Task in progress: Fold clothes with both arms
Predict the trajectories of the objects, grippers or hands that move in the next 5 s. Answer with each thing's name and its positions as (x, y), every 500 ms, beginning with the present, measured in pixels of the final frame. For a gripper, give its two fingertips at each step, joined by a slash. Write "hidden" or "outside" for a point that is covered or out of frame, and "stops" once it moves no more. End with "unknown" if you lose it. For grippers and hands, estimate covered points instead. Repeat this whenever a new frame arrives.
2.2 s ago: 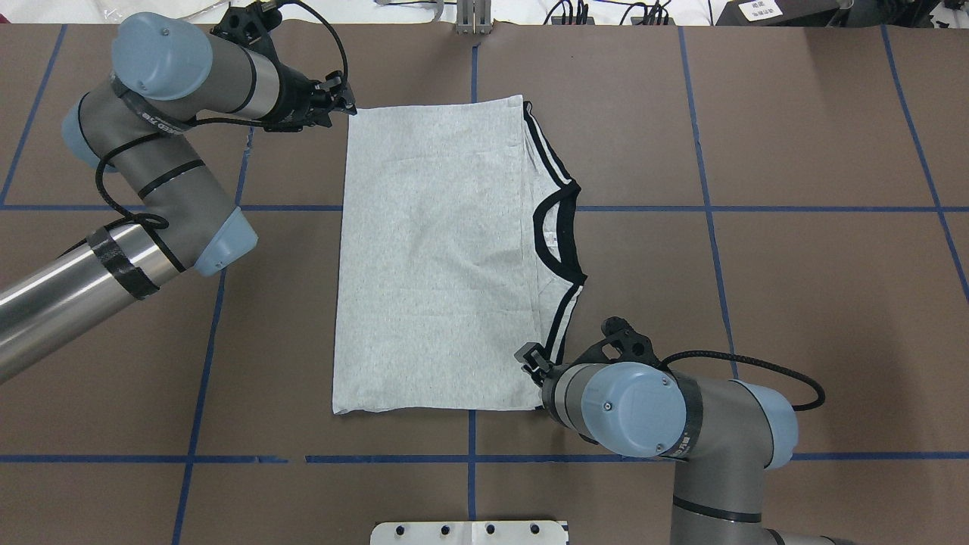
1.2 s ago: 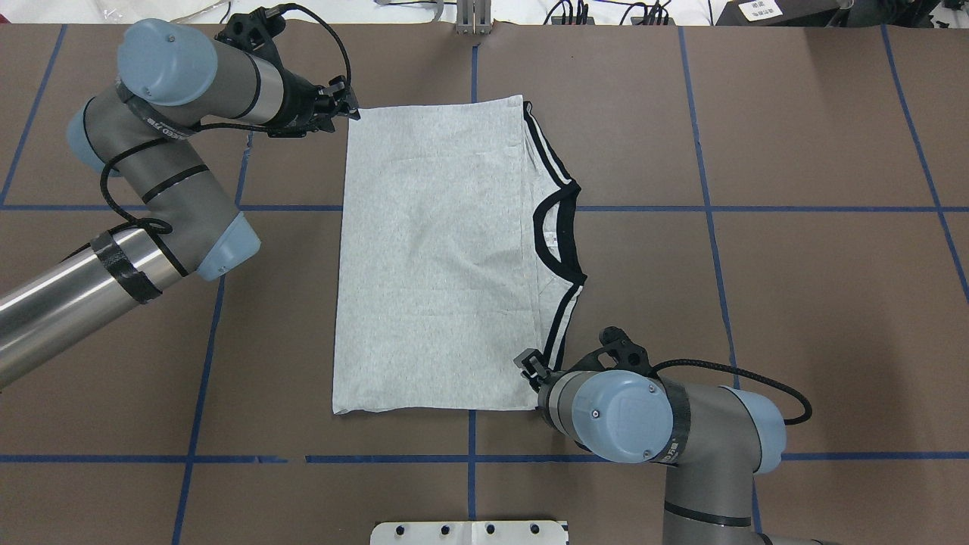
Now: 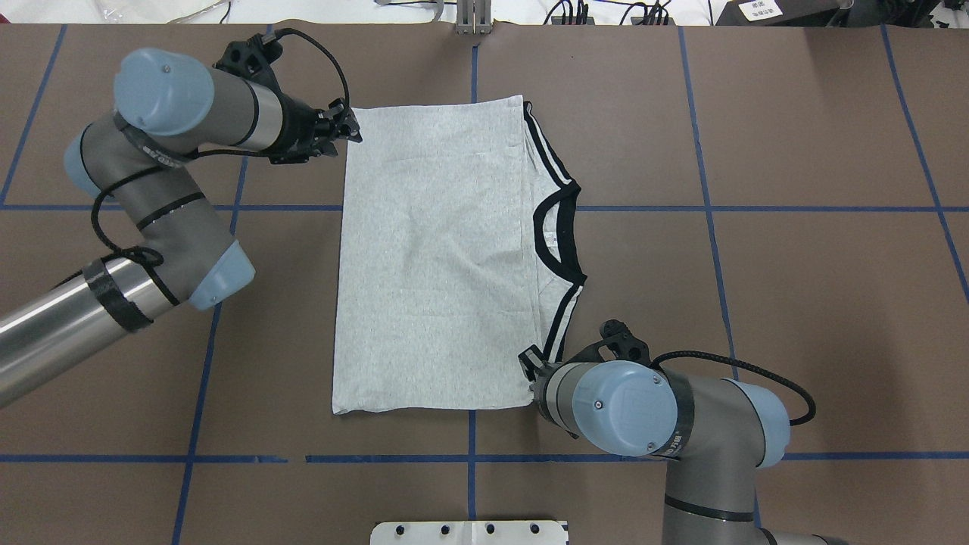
grey shirt with black trim: (450, 257) (451, 260) (453, 261) (454, 262) (454, 262) (454, 262) (461, 276) (469, 295) (477, 313) (480, 295) (484, 278)
robot's left gripper: (337, 154)/(360, 141) (359, 291)/(382, 275) (329, 406)/(355, 388) (331, 422)/(356, 403) (339, 420)/(363, 403) (342, 419)/(363, 404) (353, 412)/(354, 411) (357, 417)/(359, 416) (367, 425)/(368, 425) (368, 430)/(370, 429) (384, 330)/(385, 329)
robot's right gripper: (537, 387)/(538, 390) (543, 387)/(545, 390) (547, 388)/(549, 390) (545, 387)/(547, 390) (546, 387)/(548, 390) (546, 387)/(548, 390) (546, 387)/(548, 390) (550, 389)/(552, 392) (569, 448)/(572, 451) (582, 423)/(584, 427) (587, 311)/(589, 314)

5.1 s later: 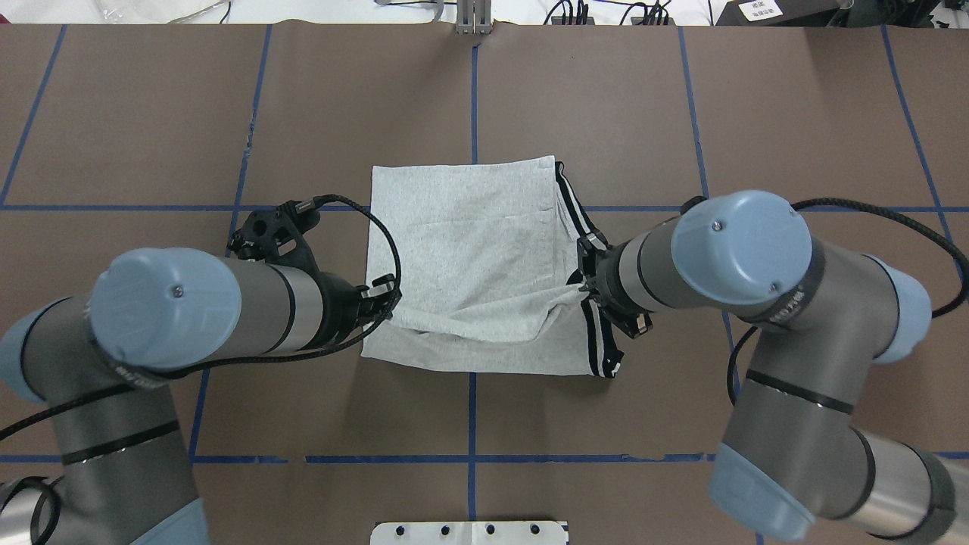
grey shirt with black trim: (484, 274) (484, 258) (482, 248) (480, 239) stops
robot's left gripper: (385, 308)/(386, 307) (380, 215)/(381, 214) (378, 179)/(379, 178) (366, 160)/(380, 154) (333, 118)/(353, 112) (327, 114)/(347, 108) (306, 121)/(326, 115) (281, 131)/(302, 124) stops
robot's right gripper: (586, 290)/(588, 293) (568, 224)/(570, 227) (547, 177)/(549, 180) (543, 158)/(549, 168) (572, 100)/(604, 140) (577, 92)/(613, 133) (542, 130)/(576, 171) (527, 140)/(555, 182) (520, 156)/(546, 197) (526, 171)/(538, 191) (542, 166)/(543, 169)

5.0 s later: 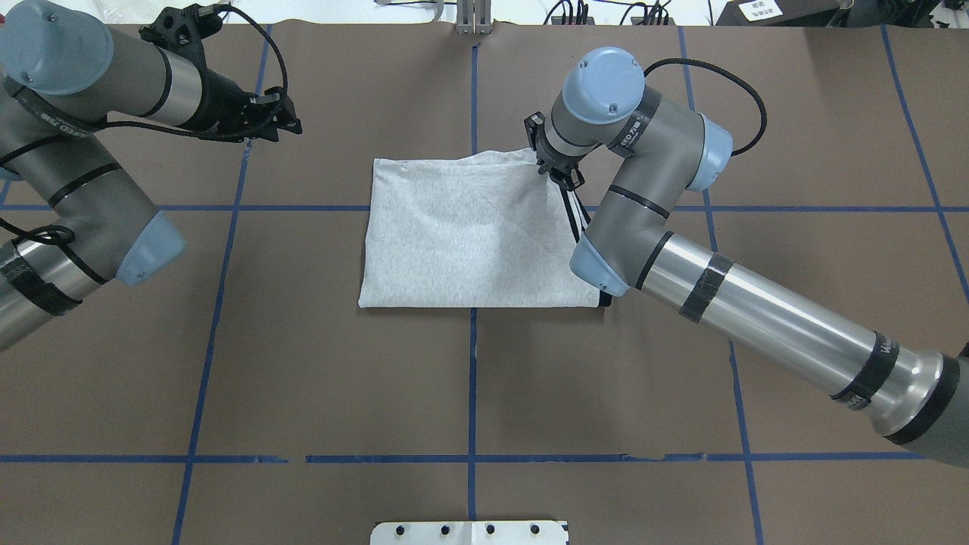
grey shirt with black trim: (480, 233) (492, 221) stops
robot's left gripper: (278, 135)/(300, 128) (278, 136)/(300, 128) (273, 137)/(296, 130) (230, 141)/(252, 138) (84, 124)/(107, 130) outside outside outside outside outside outside
robot's right gripper: (541, 167)/(542, 170) (549, 149)/(551, 153) (592, 121)/(614, 148) (689, 121)/(730, 157) (838, 156)/(890, 180) (964, 213)/outside outside outside outside outside outside

